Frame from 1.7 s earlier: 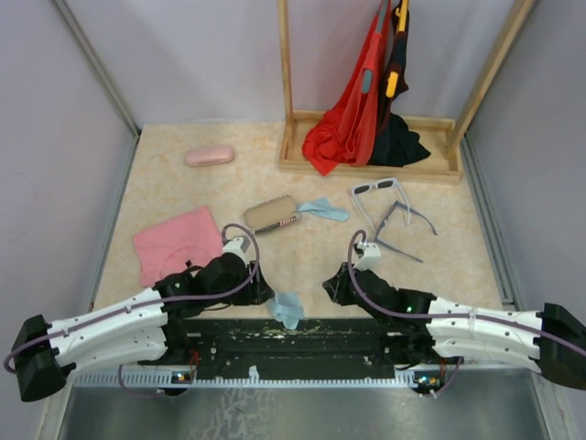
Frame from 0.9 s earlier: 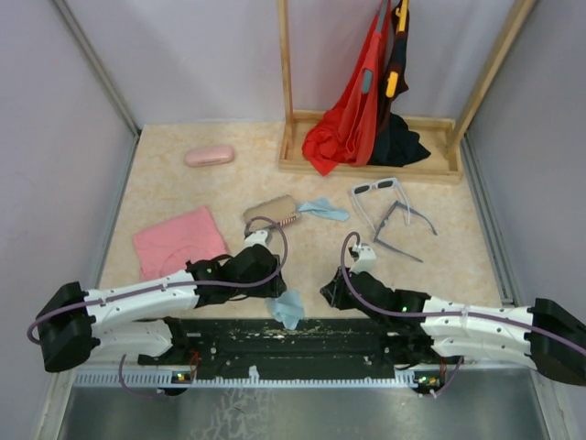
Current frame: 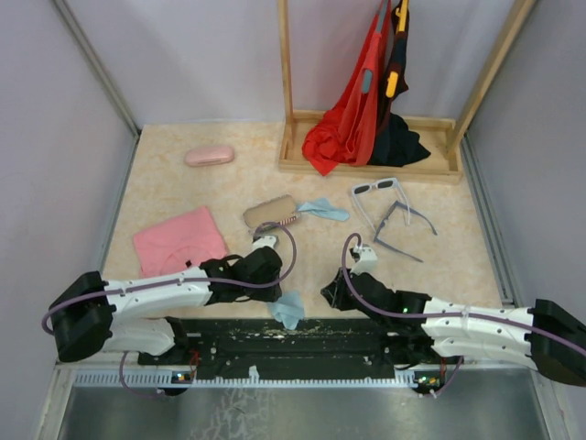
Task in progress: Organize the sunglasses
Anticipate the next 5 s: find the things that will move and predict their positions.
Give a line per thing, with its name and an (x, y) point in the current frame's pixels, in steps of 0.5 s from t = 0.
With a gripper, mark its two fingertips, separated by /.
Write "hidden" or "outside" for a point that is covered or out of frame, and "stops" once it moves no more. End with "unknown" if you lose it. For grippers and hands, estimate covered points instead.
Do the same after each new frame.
light blue cleaning cloth: (287, 309) (298, 285) (305, 270) (290, 289) (284, 295) (284, 295) (283, 294) (292, 278) (294, 280) stops
robot's left gripper: (272, 292)/(280, 293) (279, 290)/(279, 290) (308, 254)/(308, 254) (280, 281)/(285, 286) (264, 283)/(274, 286) (269, 287)/(281, 289) (277, 288)/(277, 288) (301, 256)/(301, 256) (283, 271)/(291, 278) (262, 274)/(277, 279) (273, 270)/(288, 273)
robot's right gripper: (322, 290)/(327, 289) (321, 288)/(327, 288) (328, 281)/(333, 281) (330, 283)/(335, 283) (326, 288)/(333, 287) (323, 287)/(329, 286) (324, 285)/(330, 284) (330, 281)/(337, 281) (333, 281)/(340, 280) (329, 284)/(337, 283) (317, 279)/(326, 277)

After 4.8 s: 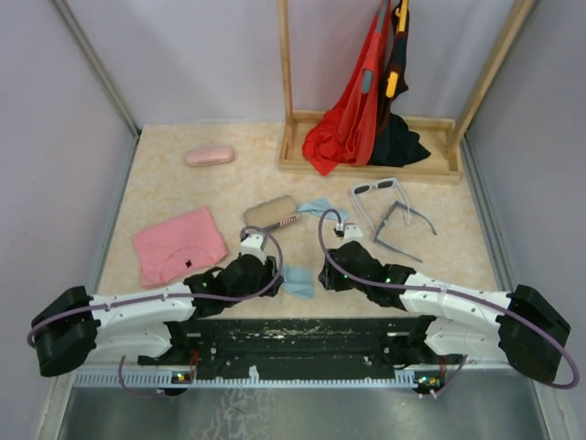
light blue cleaning cloth: (296, 281) (296, 281) (296, 281) (296, 281) (296, 281) (297, 275) (302, 256) (296, 266) (290, 252) (283, 243) (278, 242)
robot's left gripper: (267, 275)/(282, 278) (278, 267)/(292, 270) (284, 266)/(292, 269) (279, 269)/(290, 272) (283, 270)/(287, 271) (288, 262)/(288, 262) (297, 245)/(297, 245) (291, 254)/(291, 254) (288, 238)/(288, 238) (280, 225)/(280, 225) (277, 228)/(277, 228)
robot's right gripper: (319, 277)/(328, 275) (321, 282)/(329, 281) (324, 283)/(333, 281) (326, 283)/(334, 282) (326, 283)/(334, 282) (327, 277)/(335, 275) (329, 262)/(336, 257) (324, 271)/(331, 256) (316, 268)/(325, 248) (304, 253)/(314, 233) (295, 250)/(304, 231)

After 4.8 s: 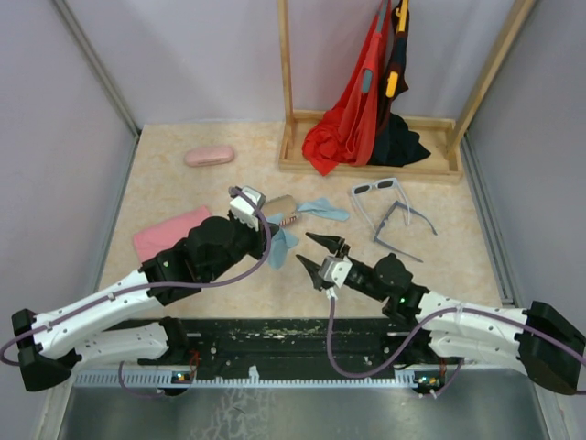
light blue cleaning cloth: (278, 242) (278, 243) (277, 243) (277, 243) (277, 243) (276, 244) (280, 254) (285, 265) (292, 275) (294, 284) (296, 287)
robot's left gripper: (278, 227)/(278, 227) (276, 227)/(276, 227) (276, 227)/(276, 227) (276, 228)/(276, 228) (276, 228)/(276, 228) (275, 227)/(275, 227) (274, 227)/(274, 227) (271, 241)/(271, 241) (279, 261)/(279, 261) (280, 273)/(280, 273) (277, 296)/(279, 296)
robot's right gripper: (296, 253)/(305, 234) (293, 250)/(301, 233) (288, 244)/(295, 230) (291, 239)/(293, 234) (291, 235)/(293, 230) (290, 238)/(292, 234) (290, 235)/(290, 234) (290, 234)/(290, 234) (304, 263)/(304, 263) (304, 270)/(305, 269) (315, 286)/(315, 286)

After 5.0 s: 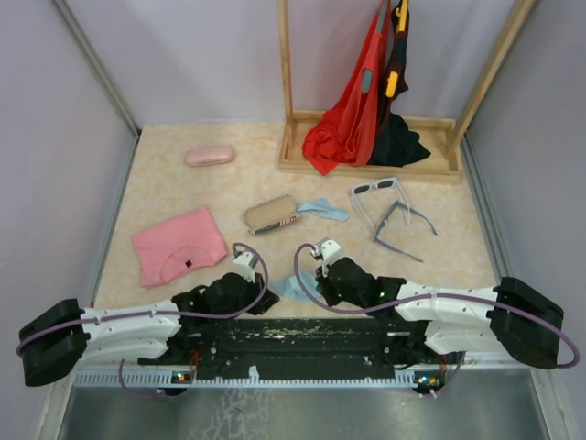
light blue cleaning cloth: (297, 287) (290, 295) (284, 303) (282, 311) (291, 301) (260, 227) (289, 285) (300, 290) (305, 292) stops
robot's left gripper: (276, 296)/(278, 297) (267, 281)/(271, 282) (252, 274)/(259, 274) (246, 276)/(252, 276) (251, 276)/(259, 277) (237, 263)/(245, 261) (240, 267)/(247, 267) (257, 271)/(272, 273) (283, 260)/(298, 265) (303, 260)/(314, 268) (304, 269)/(315, 280)
robot's right gripper: (317, 288)/(317, 287) (324, 287)/(325, 287) (299, 237)/(299, 237) (315, 308)/(315, 307) (314, 292)/(315, 292) (264, 229)/(264, 229) (313, 300)/(314, 300) (325, 298)/(325, 298) (331, 298)/(332, 298) (336, 300)/(336, 300) (337, 300)/(337, 300)

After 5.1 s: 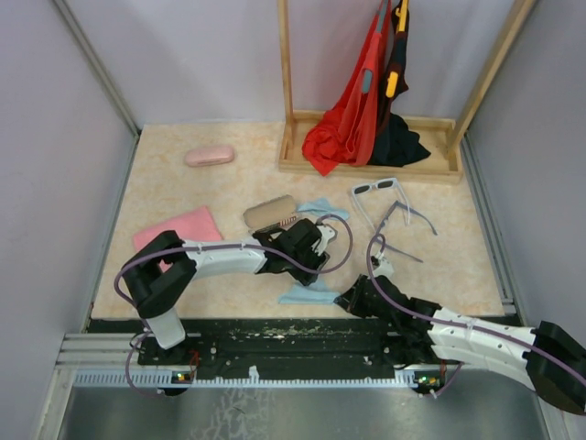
light blue cleaning cloth: (308, 292) (308, 292) (308, 292) (308, 292) (308, 292) (306, 287) (303, 277) (299, 267) (299, 276) (300, 282) (300, 273)
robot's left gripper: (304, 270)/(315, 280) (303, 271)/(315, 280) (295, 277)/(307, 286) (301, 280)/(307, 284) (306, 283)/(306, 283) (303, 276)/(303, 276) (296, 274)/(296, 274) (287, 254)/(287, 254) (276, 264)/(276, 264) (283, 252)/(283, 252) (284, 249)/(284, 249)
robot's right gripper: (337, 300)/(337, 300) (336, 300)/(336, 300) (336, 300)/(337, 300) (336, 300)/(336, 300) (336, 301)/(336, 301) (335, 299)/(336, 299) (333, 288)/(333, 288) (324, 268)/(324, 268) (313, 276)/(314, 276) (321, 266)/(321, 266) (319, 255)/(320, 255)

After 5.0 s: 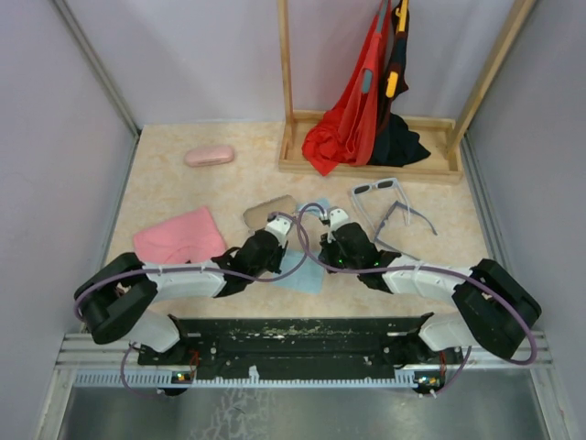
robot's left gripper: (283, 251)/(283, 251) (283, 254)/(283, 254) (283, 261)/(283, 261) (282, 266)/(282, 266) (277, 273)/(281, 275) (267, 275)/(276, 278) (256, 260)/(272, 263) (273, 265)/(282, 268) (275, 277)/(280, 278) (276, 278)/(276, 278) (277, 281)/(277, 281)
robot's right gripper: (320, 257)/(320, 256) (316, 263)/(316, 263) (315, 272)/(316, 272) (314, 277)/(314, 277) (312, 284)/(316, 280) (317, 285)/(323, 280) (322, 277)/(335, 275) (323, 267)/(336, 268) stops

